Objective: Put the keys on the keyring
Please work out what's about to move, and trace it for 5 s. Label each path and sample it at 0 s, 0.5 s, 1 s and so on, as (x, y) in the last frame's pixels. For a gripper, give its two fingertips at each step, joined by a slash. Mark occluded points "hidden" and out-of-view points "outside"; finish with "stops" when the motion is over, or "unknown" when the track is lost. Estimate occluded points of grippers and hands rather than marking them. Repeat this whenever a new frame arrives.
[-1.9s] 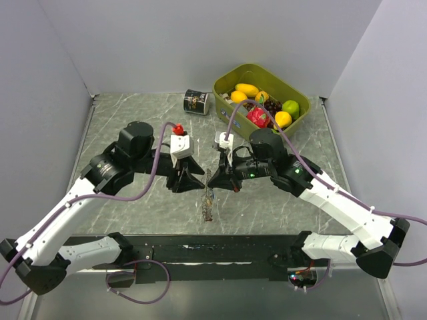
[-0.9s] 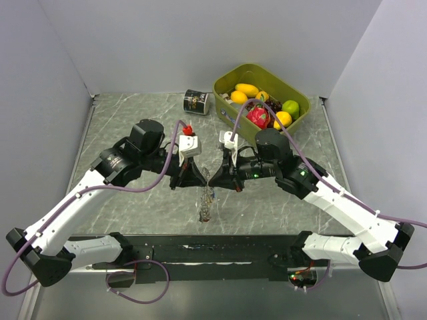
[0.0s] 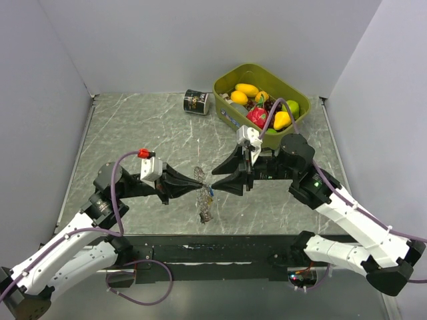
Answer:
robot's right gripper: (211, 185)/(212, 172) (208, 187)/(207, 178) (207, 183)/(207, 183) (207, 184)/(207, 184) (208, 184)/(208, 182) (212, 191)/(212, 171) (206, 189)/(205, 180) (204, 187)/(204, 183) (208, 193)/(207, 176) (204, 193)/(202, 182) (201, 186)/(201, 186)

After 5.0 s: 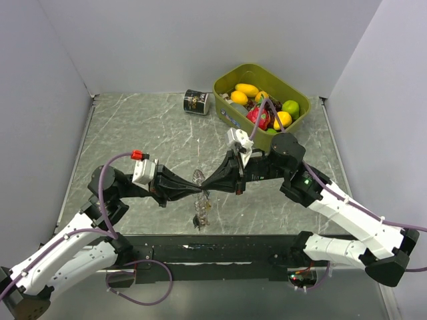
large metal keyring with keys: (200, 199) (204, 201) (208, 200) (210, 199) (208, 200) (208, 200) (202, 199) (203, 195) (207, 195) (207, 193) (201, 202)
robot's left gripper: (201, 188)/(201, 188) (200, 171)/(201, 186) (203, 178)/(202, 188) (204, 183)/(203, 194) (207, 187)/(207, 189) (207, 190)/(207, 190) (202, 186)/(202, 186) stops
robot's right gripper: (201, 186)/(201, 186) (206, 188)/(206, 188) (207, 188)/(207, 188) (207, 187)/(207, 187) (207, 187)/(207, 187) (211, 190)/(211, 180) (212, 191)/(213, 178) (209, 185)/(209, 184) stops

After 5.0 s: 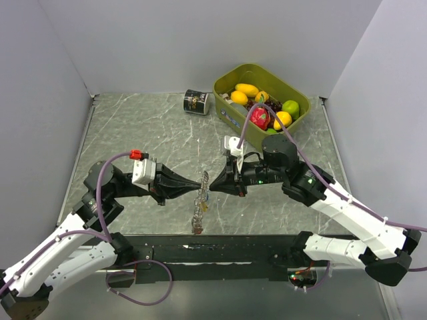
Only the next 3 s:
large metal keyring with keys: (201, 202) (201, 194) (203, 193) (215, 176) (214, 179) (209, 187) (208, 189)
robot's left gripper: (200, 185)/(200, 185) (199, 184)/(199, 184) (203, 175)/(203, 175) (224, 155)/(224, 155) (210, 175)/(210, 175) (197, 183)/(208, 191) (186, 175)/(202, 185)
robot's right gripper: (209, 188)/(209, 187) (212, 196)/(217, 173) (213, 196)/(220, 171) (215, 197)/(223, 173) (214, 200)/(222, 178) (213, 204)/(221, 182) (210, 202)/(218, 181)

